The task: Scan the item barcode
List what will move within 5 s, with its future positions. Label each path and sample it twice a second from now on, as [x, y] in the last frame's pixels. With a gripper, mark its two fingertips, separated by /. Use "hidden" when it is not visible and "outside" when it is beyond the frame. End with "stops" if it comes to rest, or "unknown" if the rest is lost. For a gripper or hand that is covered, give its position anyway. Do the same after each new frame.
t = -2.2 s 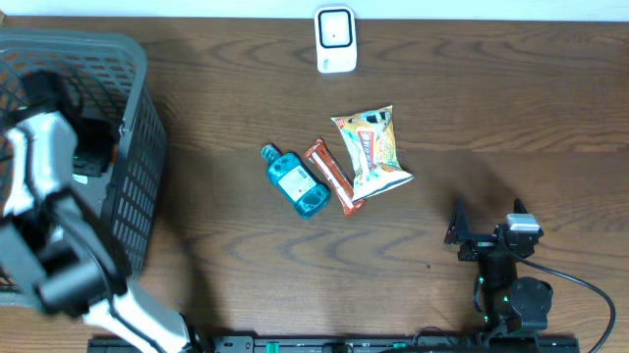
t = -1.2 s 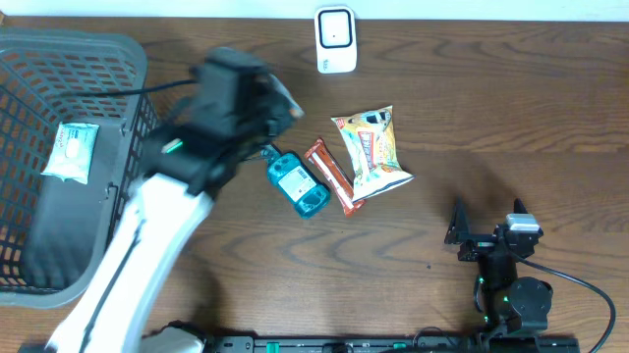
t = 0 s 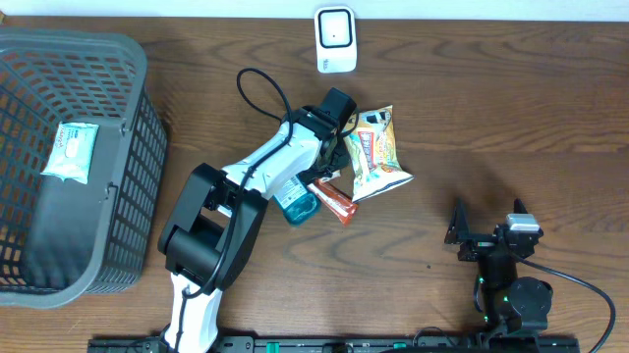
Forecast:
light teal wipes pack: [72, 152] [72, 152] hidden hidden hidden hidden [72, 152] [72, 152] [72, 152] [67, 150] [67, 170]
robot's left gripper: [313, 171]/[335, 160] [311, 139]/[354, 117] [246, 81]/[302, 61] [132, 120]/[177, 80] [107, 135]/[148, 90] [36, 139]/[68, 84] [35, 195]/[47, 140] [57, 192]/[69, 145] [51, 196]/[65, 152] [57, 193]/[72, 153] [63, 181]/[64, 179]

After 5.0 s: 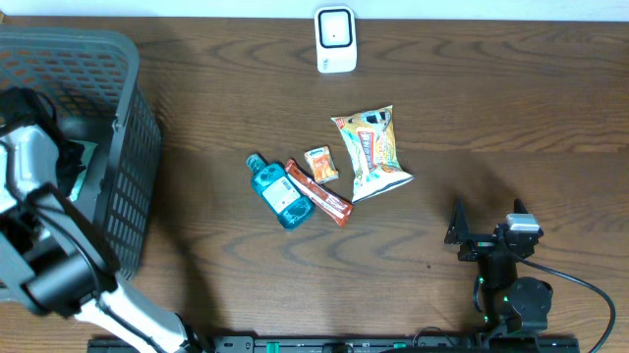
light teal wipes pack: [67, 170] [68, 170] [68, 170] [71, 169] [43, 133] [190, 107] [393, 139] [419, 174] [418, 182] stops
robot's left gripper: [63, 181]/[64, 179] [8, 170]/[29, 133] [60, 165]/[103, 146] [77, 163]/[79, 162] [38, 132]/[40, 131] [223, 92]/[225, 92] [409, 149]/[411, 149] [413, 167]/[437, 176] [373, 112]/[425, 137] [150, 69]/[221, 58] outside

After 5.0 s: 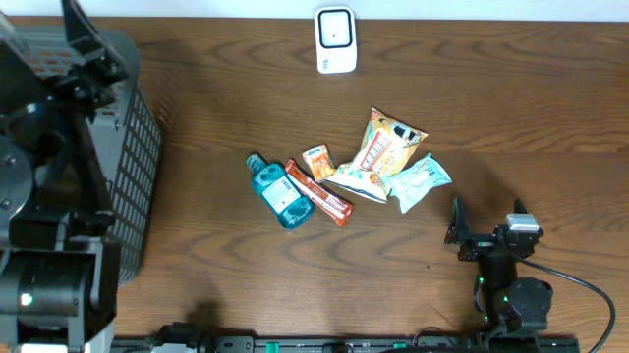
robot's left gripper: outside outside/[64, 85] outside/[55, 215] [18, 226]/[109, 224] [15, 240]/[107, 236] [9, 327]/[102, 331] outside/[84, 335] [1, 289]/[57, 268] [81, 241]/[118, 212] [99, 255]/[137, 223] [100, 243]/[140, 215]
robot's right gripper: [460, 198]/[514, 200] [460, 198]/[514, 200] [460, 198]/[514, 200] [460, 198]/[514, 200] [460, 198]/[514, 200] [443, 201]/[484, 199] [407, 237]/[419, 219] [425, 176]/[464, 176] [347, 155]/[390, 155] [335, 132]/[377, 141] [344, 150]/[379, 162]

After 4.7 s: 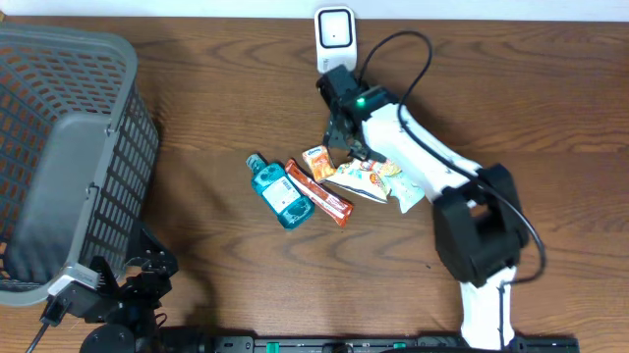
yellow and white chip bag: [379, 157] [379, 157] [371, 144] [356, 150] [355, 161] [356, 171] [358, 180] [356, 177] [355, 165] [378, 140] [392, 133]
robot's left gripper: [100, 256]/[138, 223] [107, 224]/[160, 213] [183, 214]/[235, 226] [206, 204]/[253, 220] [201, 224]/[254, 256] [190, 206]/[240, 219] [196, 210]/[242, 218] [204, 235]/[247, 238] [209, 257]/[250, 256] stops
robot's right gripper: [340, 140]/[375, 152] [349, 152]/[376, 161] [358, 150]/[358, 150] [356, 154]/[356, 154] [353, 162]/[353, 162] [355, 166]/[355, 166] [352, 171]/[352, 171] [352, 171]/[352, 171] [349, 150]/[349, 150] [389, 113]/[389, 113] [353, 51]/[380, 63]

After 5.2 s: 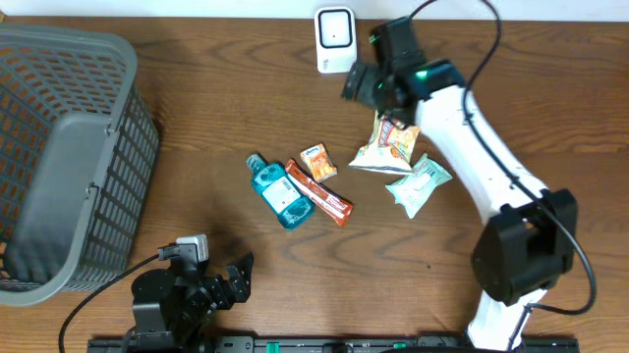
yellow and white chip bag: [392, 132] [395, 141] [398, 149] [401, 157] [405, 168] [405, 144] [400, 92] [389, 58] [374, 40] [343, 21] [330, 18]
robot's right gripper: [350, 88]/[393, 107] [350, 115]/[393, 128] [380, 133]/[380, 133] [391, 158]/[391, 159] [383, 173]/[383, 173] [406, 158]/[406, 158] [394, 76]/[394, 76] [381, 56]/[381, 56] [369, 39]/[369, 39] [341, 1]/[341, 1] [329, 13]/[330, 13]

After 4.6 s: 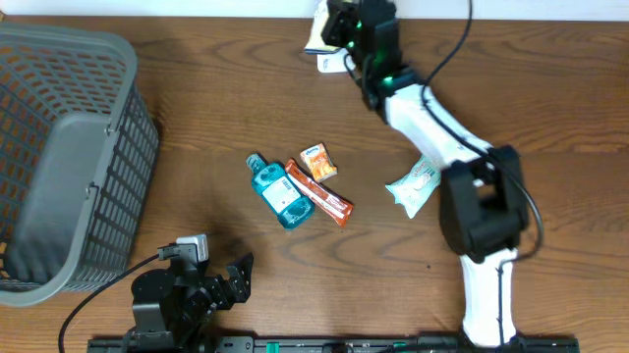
yellow and white chip bag: [332, 20] [329, 18] [440, 15] [568, 45] [606, 128] [621, 162] stops
robot's right gripper: [334, 1]/[334, 2] [329, 11]/[329, 11] [373, 12]/[373, 12] [610, 71]/[610, 71] [625, 124]/outside [518, 66]/[541, 109] [426, 129]/[457, 153] [408, 161]/[431, 179] [401, 166]/[422, 181] [417, 183]/[418, 184] [384, 168]/[384, 168]

